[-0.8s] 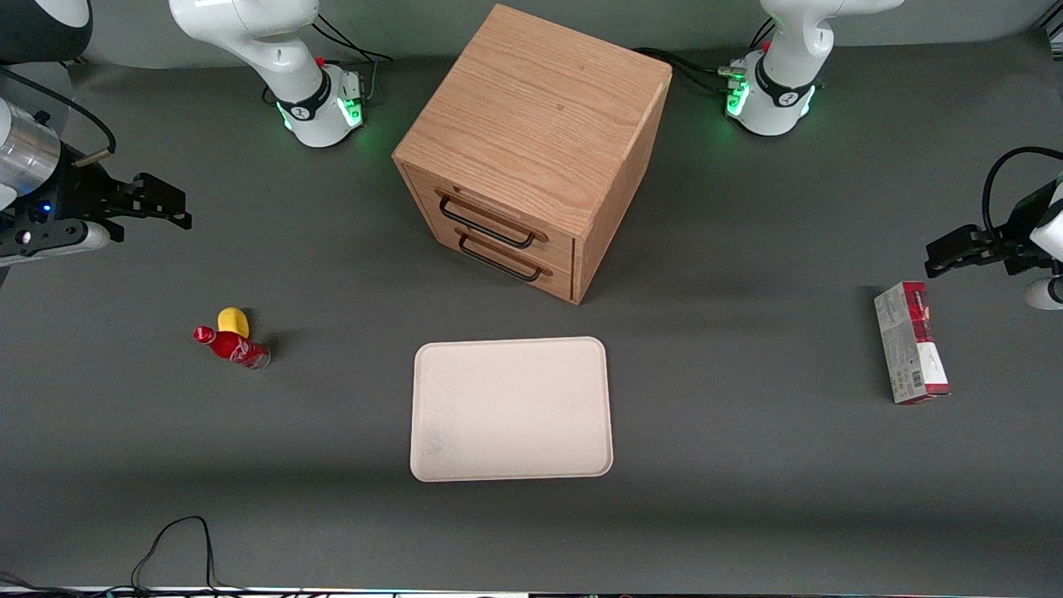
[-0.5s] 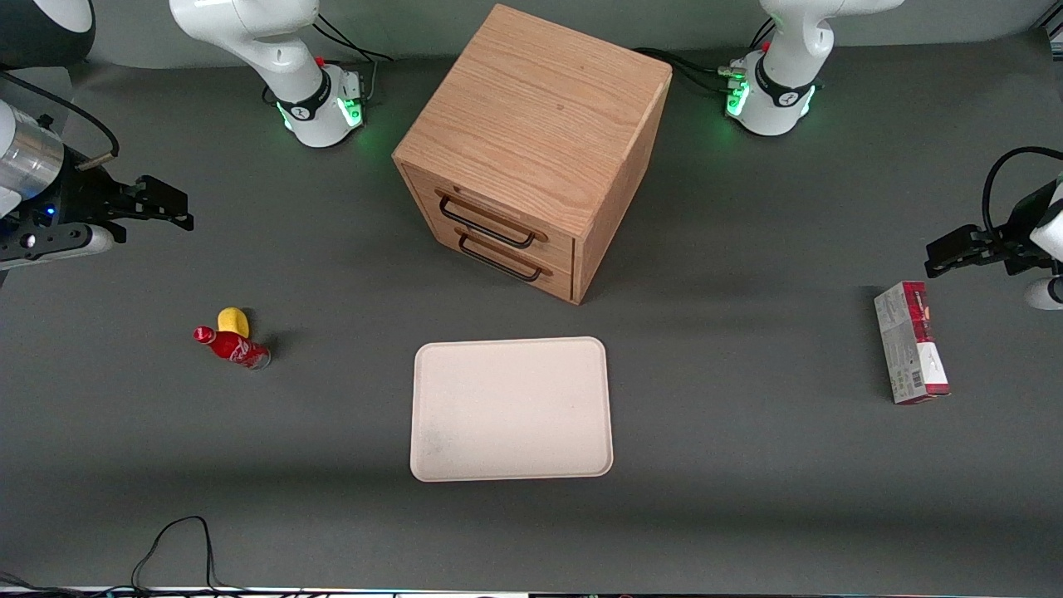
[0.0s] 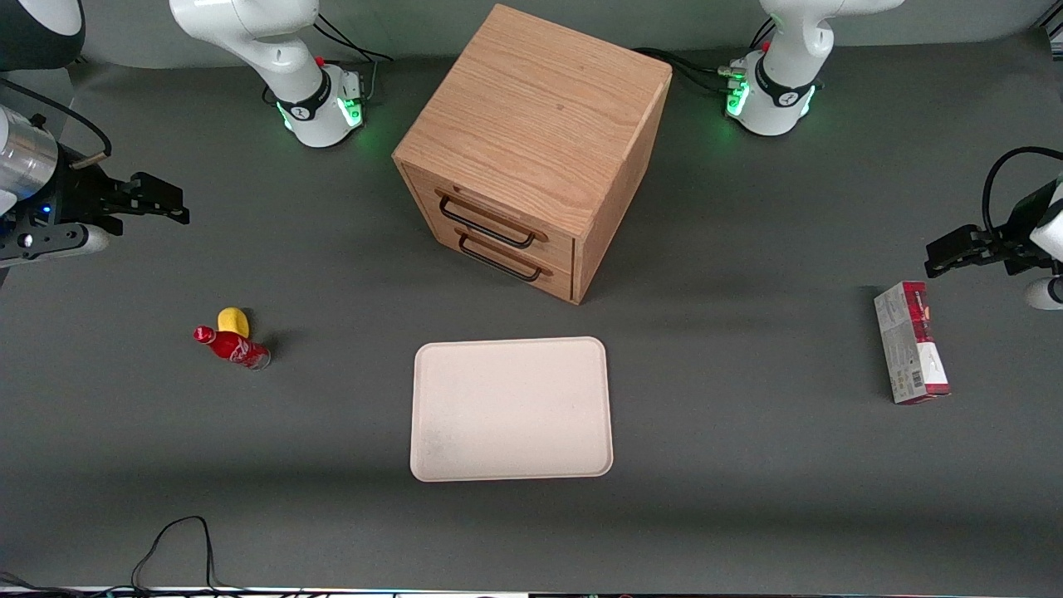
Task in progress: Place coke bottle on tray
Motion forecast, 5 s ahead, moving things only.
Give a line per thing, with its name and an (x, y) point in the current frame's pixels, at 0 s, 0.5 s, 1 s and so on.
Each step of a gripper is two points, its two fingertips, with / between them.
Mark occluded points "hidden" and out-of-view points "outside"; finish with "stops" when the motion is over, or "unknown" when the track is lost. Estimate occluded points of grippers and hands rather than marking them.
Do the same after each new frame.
gripper: (124, 229)/(185, 219) (129, 228)/(189, 217) (123, 239)/(184, 228) (85, 264)/(146, 255) (78, 277)/(140, 267) (122, 300)/(177, 292) (178, 332)/(227, 325) (196, 336)/(243, 328) (192, 336)/(239, 329) (198, 336)/(230, 331) (204, 335)/(220, 333)

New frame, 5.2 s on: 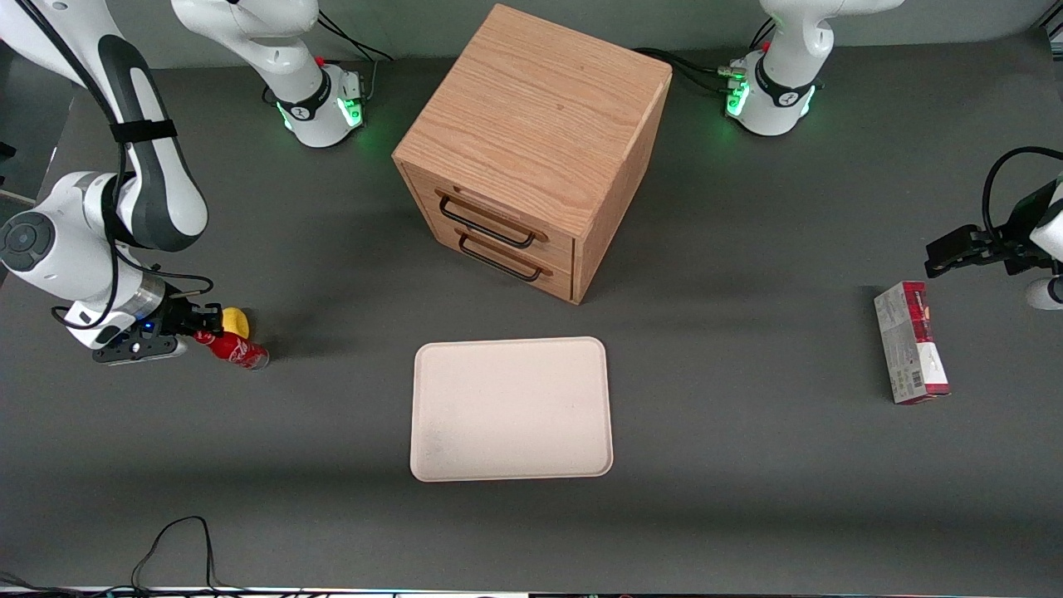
red coke bottle: (234, 349) (198, 328) (162, 308) (167, 301) (276, 355) (363, 395) (407, 419) (422, 427) stops
gripper: (204, 335)/(220, 333) (193, 332)/(209, 329) (125, 301)/(145, 299) (117, 285)/(138, 284) (237, 341)/(255, 344) (365, 390)/(382, 395) (400, 408)/(416, 414) (402, 411)/(418, 416) (393, 407)/(433, 419) (387, 407)/(436, 421) (316, 376)/(371, 386)

